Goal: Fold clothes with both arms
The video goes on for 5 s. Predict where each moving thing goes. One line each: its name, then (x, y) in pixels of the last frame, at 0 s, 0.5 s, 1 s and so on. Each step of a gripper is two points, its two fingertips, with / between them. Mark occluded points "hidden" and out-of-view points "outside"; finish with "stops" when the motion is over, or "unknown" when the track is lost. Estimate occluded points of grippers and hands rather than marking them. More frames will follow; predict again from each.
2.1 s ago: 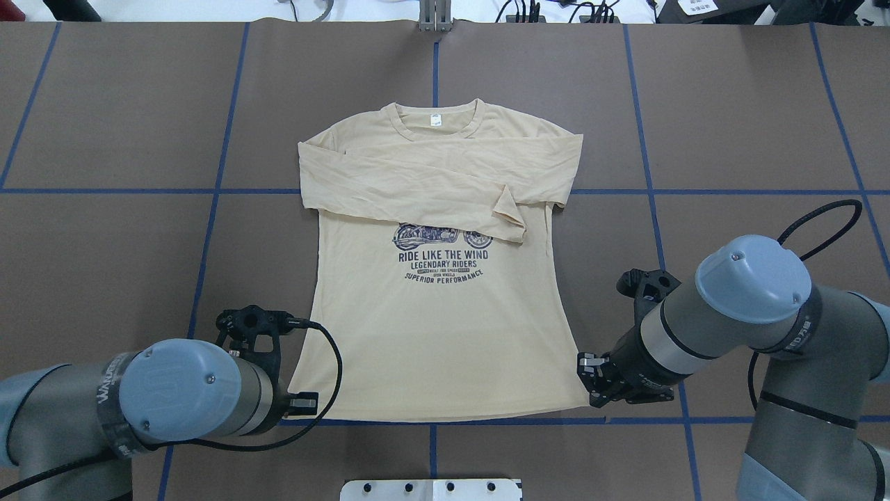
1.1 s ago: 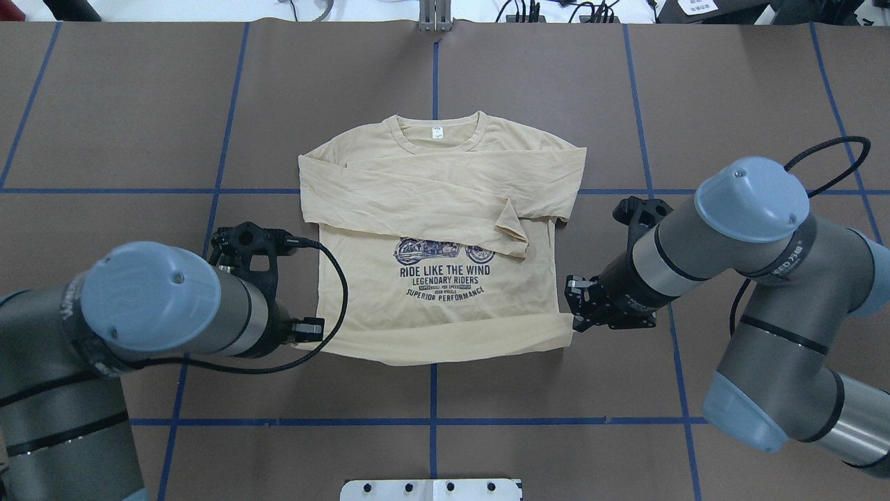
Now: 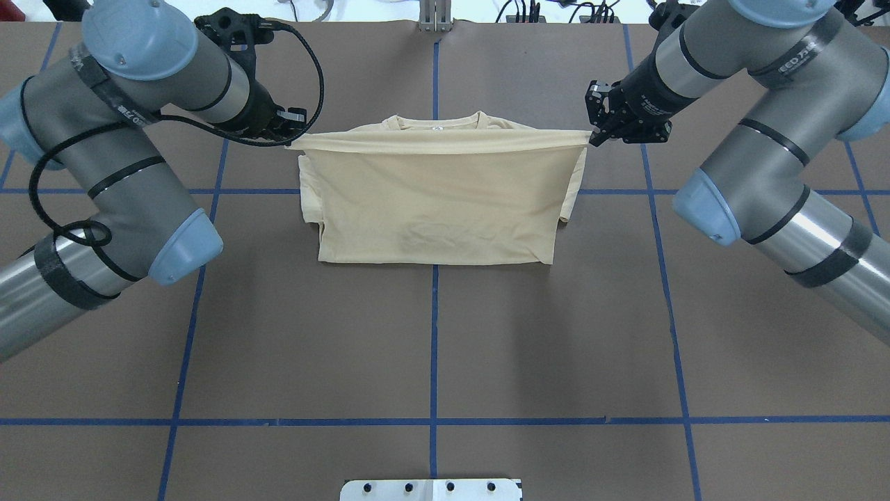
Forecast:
robot's left gripper: (286, 140)/(286, 140) (290, 130)/(291, 130) (309, 123)/(309, 123) (329, 136)/(329, 136) (334, 149)/(334, 149) (329, 145)/(329, 145) (329, 139)/(330, 139) (312, 138)/(349, 135) (303, 131)/(350, 126) (290, 131)/(340, 125) (287, 132)/(337, 126)
robot's right gripper: (592, 141)/(593, 141) (582, 121)/(582, 121) (573, 120)/(573, 120) (556, 132)/(557, 132) (556, 142)/(556, 142) (560, 140)/(561, 140) (561, 137)/(561, 137) (545, 127)/(577, 141) (539, 133)/(584, 152) (532, 193)/(575, 215) (522, 228)/(565, 249)

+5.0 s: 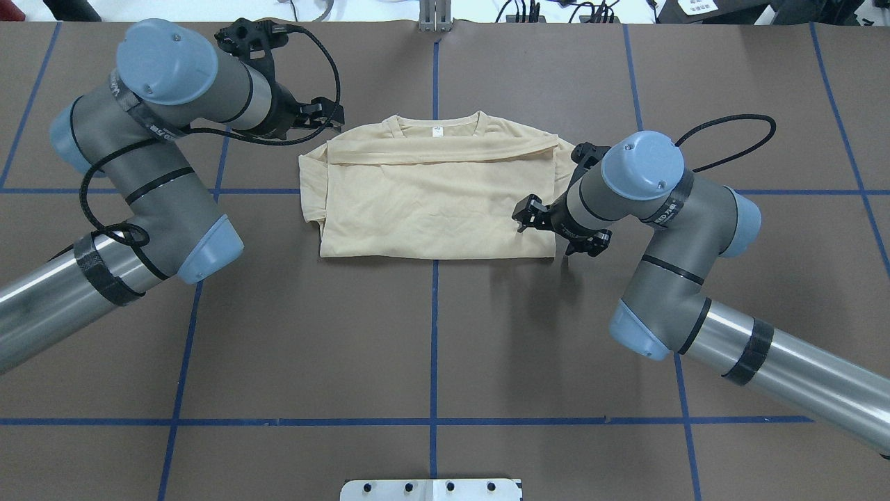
cream long-sleeve shirt: (439, 188) (439, 188) (439, 188) (437, 198) (435, 211) (434, 217) stops
robot's right gripper: (522, 228)/(566, 248) (527, 235)/(557, 249) (539, 242)/(541, 243) (526, 260)/(526, 260) (510, 296)/(510, 296) (511, 305)/(512, 305) (500, 299)/(528, 309) (490, 303)/(539, 320) (491, 310)/(540, 327) (494, 313)/(538, 328) (504, 321)/(524, 328)

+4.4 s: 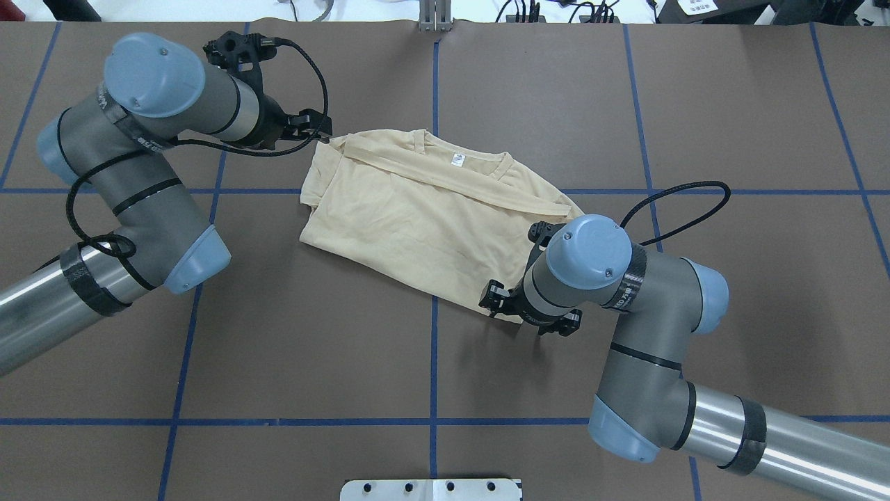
cream long-sleeve shirt: (435, 220) (435, 220) (435, 220) (436, 223) (439, 250) (444, 285) (446, 304) (447, 314) stops
robot's left gripper: (276, 142)/(326, 137) (276, 142)/(326, 137) (276, 143)/(326, 137) (276, 142)/(326, 137) (274, 142)/(324, 137) (271, 144)/(320, 139) (269, 145)/(319, 140) (268, 148)/(318, 143) (290, 202)/(339, 194) (311, 253)/(357, 243) (307, 260)/(350, 251)
robot's right gripper: (494, 313)/(539, 328) (502, 320)/(527, 329) (513, 322)/(514, 322) (512, 327)/(514, 328) (495, 378)/(496, 378) (464, 433)/(465, 433) (452, 452)/(455, 453) (446, 399)/(486, 414) (468, 292)/(522, 317) (493, 238)/(546, 264) (497, 234)/(550, 260)

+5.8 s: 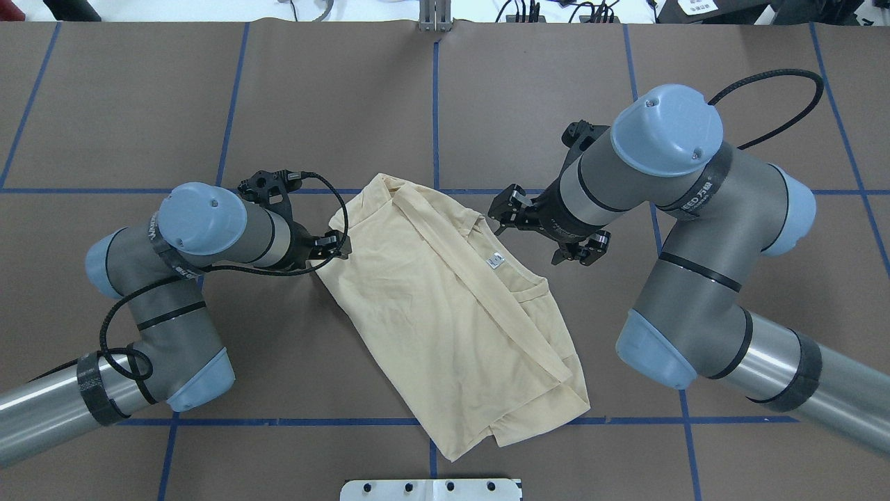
cream long-sleeve shirt: (448, 315) (448, 315) (448, 315) (450, 315) (446, 309) (435, 294) (428, 283) (426, 276) (423, 268) stops
robot's left gripper: (307, 262)/(344, 253) (309, 261)/(341, 254) (318, 260)/(334, 257) (327, 255)/(328, 255) (322, 238)/(323, 238) (333, 199)/(334, 198) (350, 164)/(351, 164) (367, 146)/(368, 145) (349, 136)/(373, 129) (312, 116)/(357, 103) (259, 131)/(306, 123)
robot's right gripper: (499, 231)/(552, 257) (500, 230)/(552, 257) (502, 227)/(554, 254) (505, 224)/(557, 251) (511, 221)/(563, 248) (518, 223)/(570, 248) (522, 223)/(574, 248) (523, 221)/(575, 246) (522, 220)/(574, 245) (515, 222)/(568, 244) (484, 250)/(537, 264)

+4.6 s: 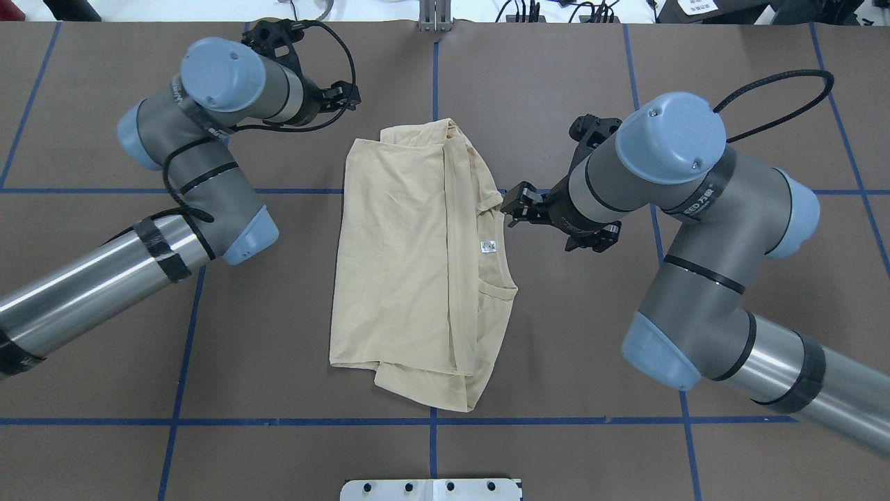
robot's left gripper: (306, 117)/(351, 104) (256, 132)/(303, 124) (245, 137)/(293, 130) (241, 142)/(288, 134) (240, 144)/(288, 137) (242, 146)/(289, 139) stops
robot's right gripper: (512, 223)/(565, 245) (481, 254)/(535, 267) (454, 294)/(509, 293) (439, 322)/(492, 315) (451, 335)/(502, 326) (462, 338)/(512, 328) (460, 338)/(511, 328) (455, 343)/(507, 332) (457, 360)/(508, 348) (467, 363)/(518, 350) (478, 354)/(529, 342)

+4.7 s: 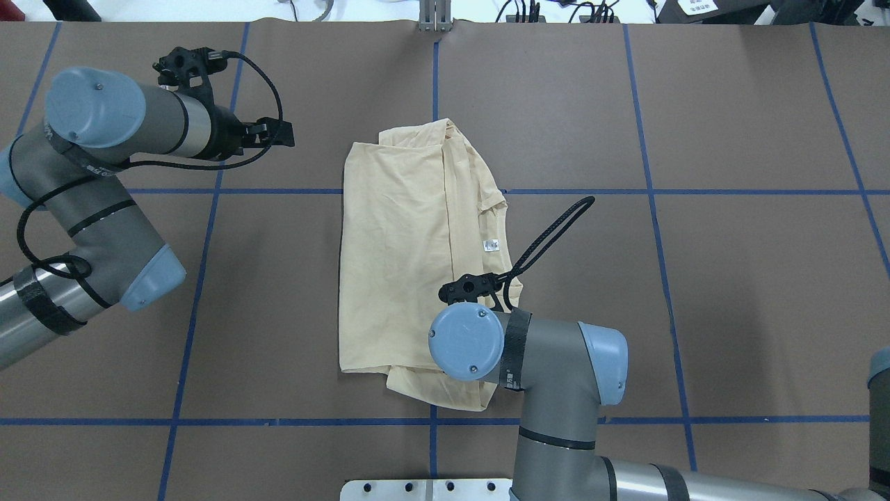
robot's right gripper: (472, 362)/(523, 350) (483, 349)/(534, 337) (491, 335)/(542, 323) (514, 335)/(565, 323) (516, 331)/(568, 316) (478, 285)/(529, 269) (441, 253)/(486, 235) (447, 242)/(482, 226) (447, 239)/(481, 223) (447, 251)/(475, 237) (455, 252)/(471, 244)

